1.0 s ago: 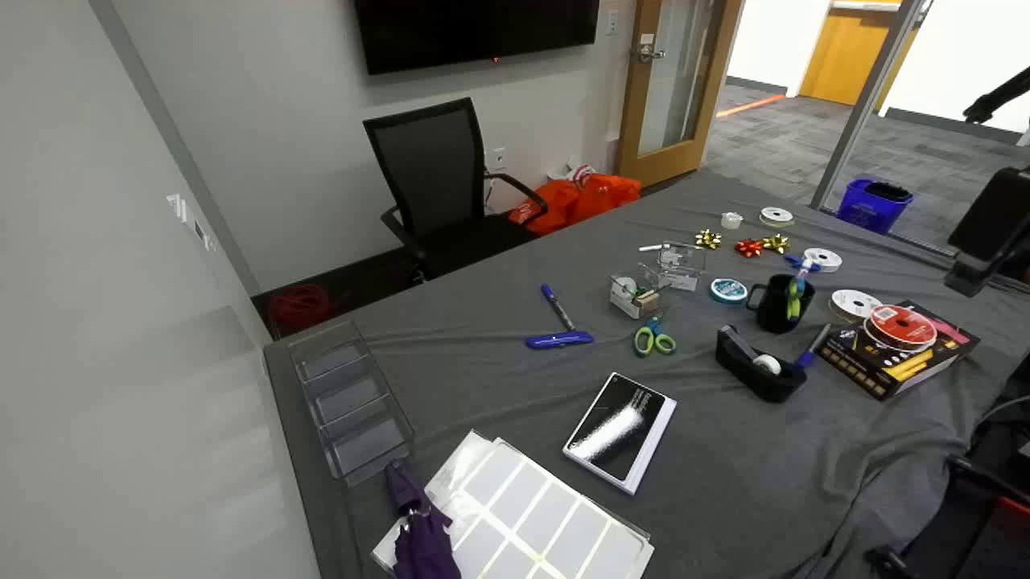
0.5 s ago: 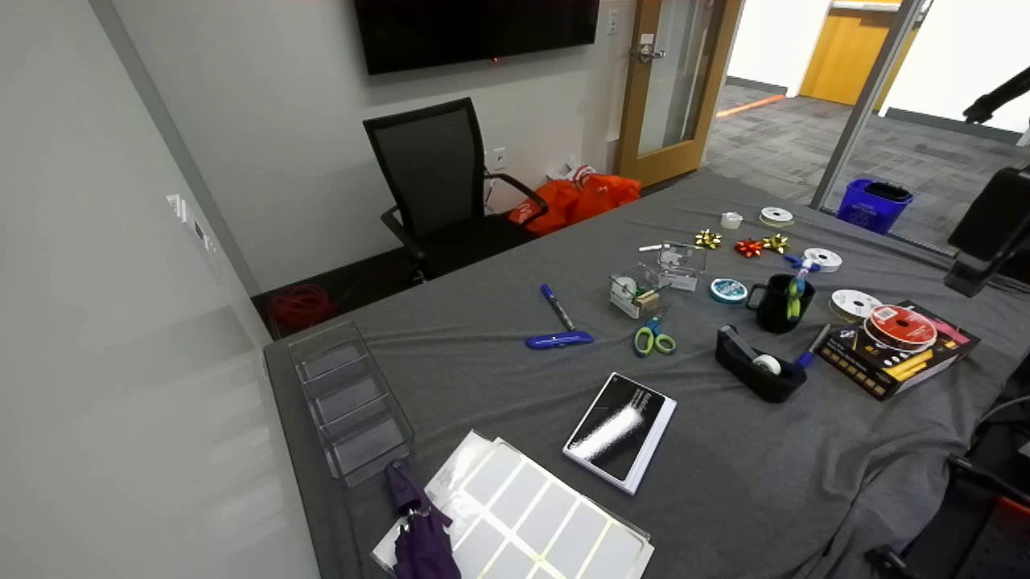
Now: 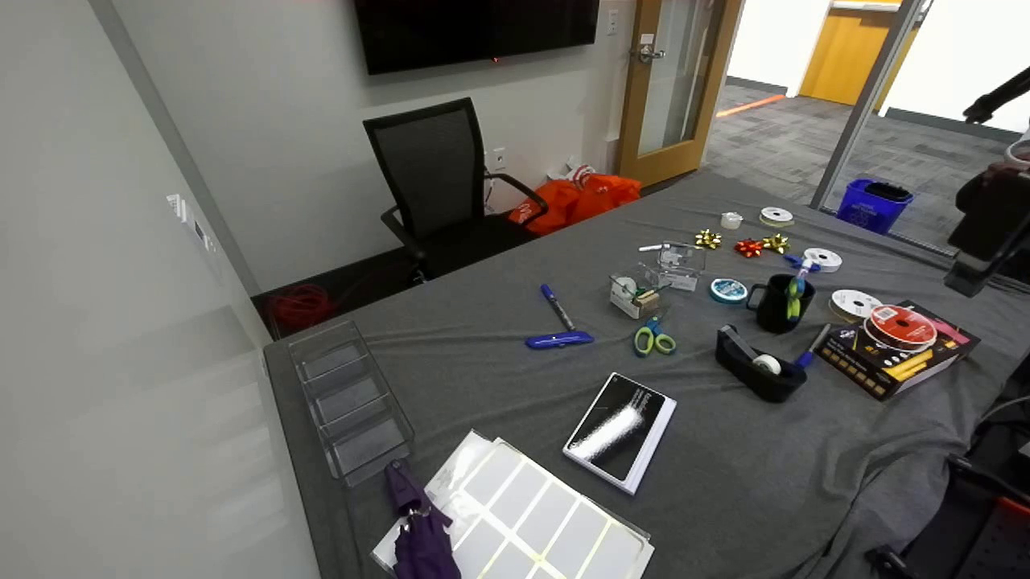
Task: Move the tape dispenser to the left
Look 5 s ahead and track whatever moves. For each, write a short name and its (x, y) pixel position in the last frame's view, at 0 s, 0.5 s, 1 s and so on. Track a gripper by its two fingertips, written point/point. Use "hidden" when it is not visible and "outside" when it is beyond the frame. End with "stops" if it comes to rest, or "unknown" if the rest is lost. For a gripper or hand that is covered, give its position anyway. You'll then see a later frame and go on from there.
gripper: outside/(961, 280) (1022, 258)/(956, 291) (1008, 252)/(965, 277) (962, 257)/(934, 273) (886, 277)/(852, 292) (880, 280)/(846, 296) (840, 329)/(807, 347) (815, 358)/(785, 379) (797, 362)/(770, 384) (782, 373)/(763, 391) (774, 373)/(756, 388)

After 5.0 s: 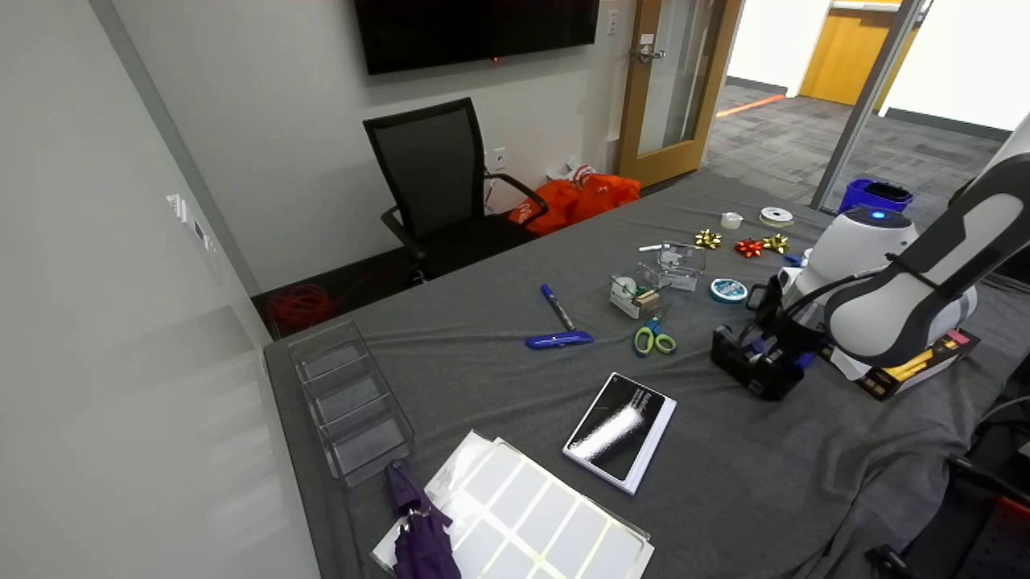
black tape dispenser: (755, 365) (738, 376) (726, 389) (724, 423) (721, 457) (712, 486) (718, 494) (718, 494) (719, 496) (717, 499) (714, 503)
gripper: (774, 373)/(756, 388) (757, 381)/(738, 396) (746, 392)/(726, 408) (745, 412)/(728, 435) (745, 453)/(732, 487) (735, 477)/(721, 514) (746, 499)/(726, 550) (743, 490)/(724, 541) (755, 497)/(739, 551) (762, 508)/(748, 564) (756, 510)/(745, 567)

